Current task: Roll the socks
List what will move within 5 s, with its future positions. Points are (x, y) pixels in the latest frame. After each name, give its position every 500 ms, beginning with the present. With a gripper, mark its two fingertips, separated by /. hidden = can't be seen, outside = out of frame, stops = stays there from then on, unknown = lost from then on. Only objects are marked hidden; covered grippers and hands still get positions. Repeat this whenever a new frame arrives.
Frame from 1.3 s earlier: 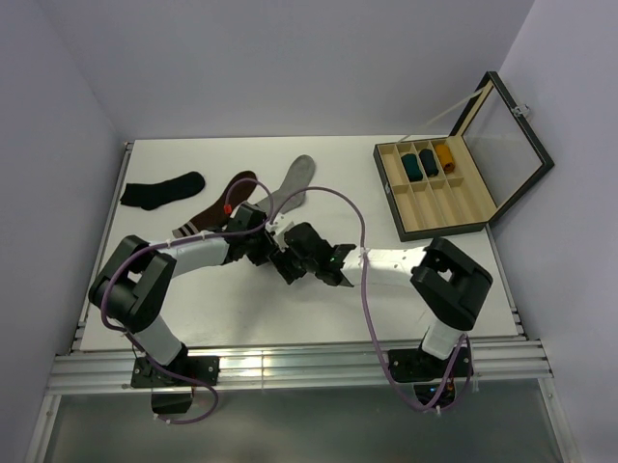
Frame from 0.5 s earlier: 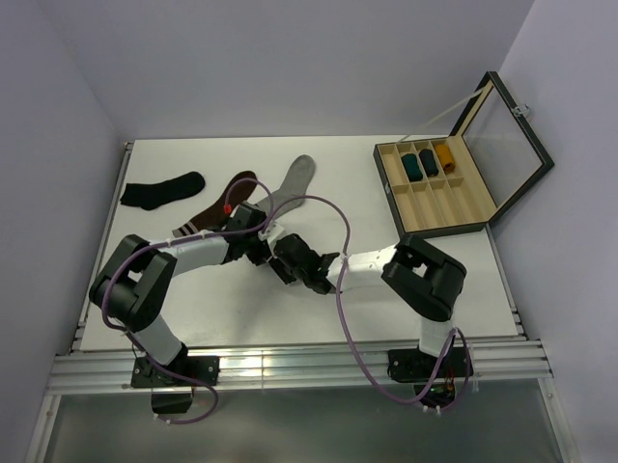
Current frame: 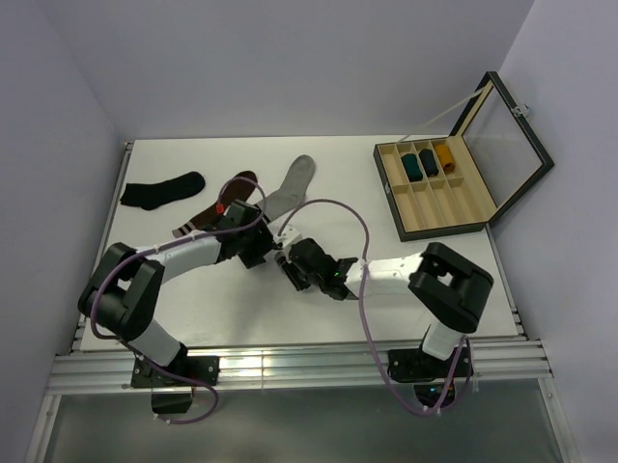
rolled pinkish-beige sock: (278, 262) hidden hidden hidden hidden hidden hidden hidden hidden (394, 172) hidden
robot's left gripper: (265, 259)/(280, 247) (223, 217)/(241, 197) (152, 211)/(179, 187) (134, 227)/(166, 204) (123, 233)/(153, 207) stops
robot's right gripper: (290, 274)/(297, 268) (324, 242)/(332, 238) (396, 172)/(406, 171) (400, 158)/(409, 156) (394, 168)/(402, 166) (394, 171)/(402, 170) (391, 177)/(399, 176) (389, 178)/(399, 177) (391, 176)/(403, 175) (395, 171)/(401, 171) (395, 177)/(401, 177)

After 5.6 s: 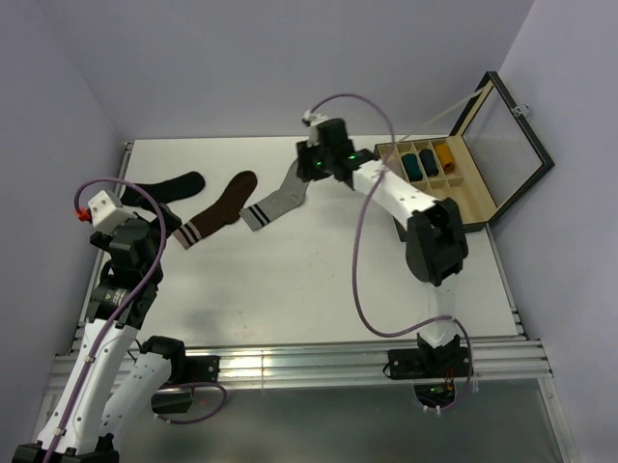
grey striped sock: (283, 195) (283, 195) (301, 217) (303, 234) (299, 240) (299, 241) (299, 242) (299, 242) (301, 238) (304, 236) (305, 234)
robot's left gripper: (134, 229)/(163, 205) (137, 228)/(166, 205) (136, 228)/(165, 205) (137, 229)/(167, 206) (139, 229)/(169, 207) (140, 229)/(169, 206) (140, 229)/(170, 206) (160, 231)/(190, 211) (210, 258)/(236, 241) (241, 274)/(263, 257) (253, 263)/(265, 252)
robot's right gripper: (299, 174)/(309, 171) (266, 207)/(275, 205) (285, 225)/(295, 224) (287, 257)/(298, 254) (264, 263)/(274, 256) (262, 282)/(272, 273) (262, 284)/(268, 278) (266, 280)/(266, 280) (273, 273)/(273, 273) (275, 268)/(275, 268) (279, 269)/(279, 269)

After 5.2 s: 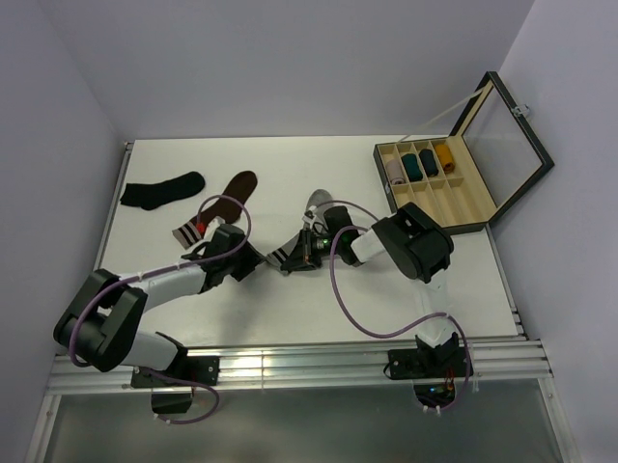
robot's left gripper: (254, 266)/(264, 257) (261, 264)/(264, 261) (263, 264)/(267, 261) (264, 263)/(272, 256) (266, 259)/(274, 251) (269, 255)/(269, 255) (267, 252)/(267, 252) (267, 258)/(267, 258) (266, 260)/(266, 260) (266, 261)/(266, 261) (256, 261)/(266, 252)
robot's right gripper: (282, 268)/(282, 268) (284, 267)/(284, 267) (284, 266)/(284, 266) (284, 266)/(284, 266) (284, 266)/(284, 266) (284, 266)/(284, 266) (277, 265)/(283, 265) (274, 269)/(282, 264) (270, 276)/(278, 268) (276, 273)/(276, 273) (284, 270)/(284, 270)

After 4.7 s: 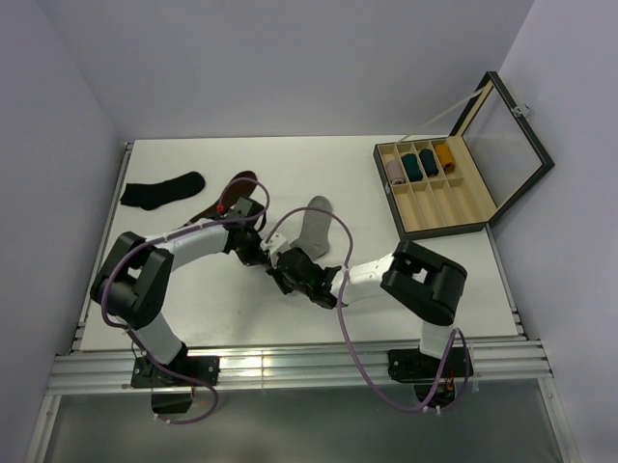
robot's left gripper: (265, 260)/(265, 260) (253, 260)/(265, 247) (261, 269)/(267, 263) (268, 272)/(272, 268) (273, 269)/(278, 264) (276, 264)/(279, 261) (276, 262)/(280, 260) (277, 261)/(280, 258) stops
robot's right gripper: (275, 274)/(275, 274) (285, 268)/(285, 268) (290, 271)/(290, 271) (291, 271)/(291, 271) (291, 272)/(291, 272) (290, 272)/(290, 272) (290, 272)/(290, 272) (290, 272)/(290, 272) (290, 272)/(290, 272) (290, 270)/(290, 271) (302, 264)/(307, 264)

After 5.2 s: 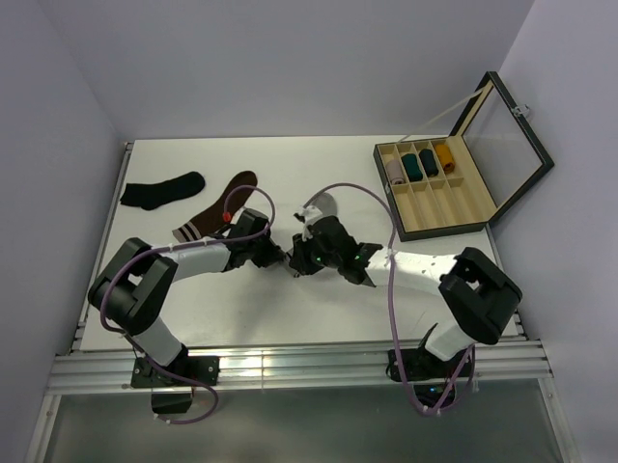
robot's right gripper: (291, 263)/(294, 261) (290, 274)/(292, 273) (292, 272)/(296, 269) (291, 268)/(296, 265) (288, 274)/(294, 269) (291, 272)/(298, 267) (295, 273)/(303, 268) (298, 276)/(306, 270) (293, 268)/(298, 265) stops

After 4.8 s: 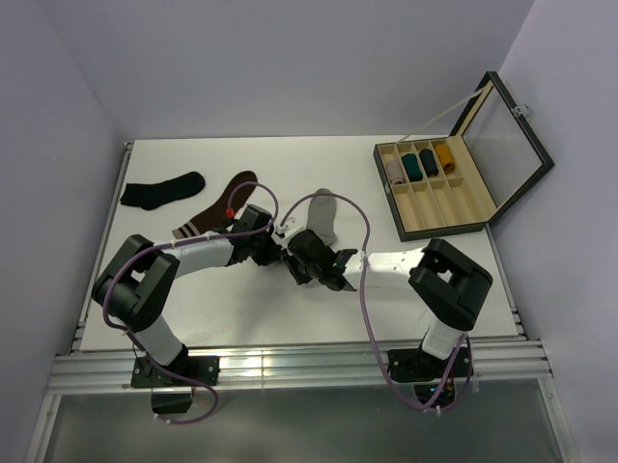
robot's left gripper: (281, 257)/(283, 255) (281, 256)/(283, 254) (281, 256)/(283, 254) (280, 255)/(282, 253) (269, 258)/(280, 249) (264, 264)/(277, 253) (270, 267)/(282, 257) (279, 263)/(283, 259) stops

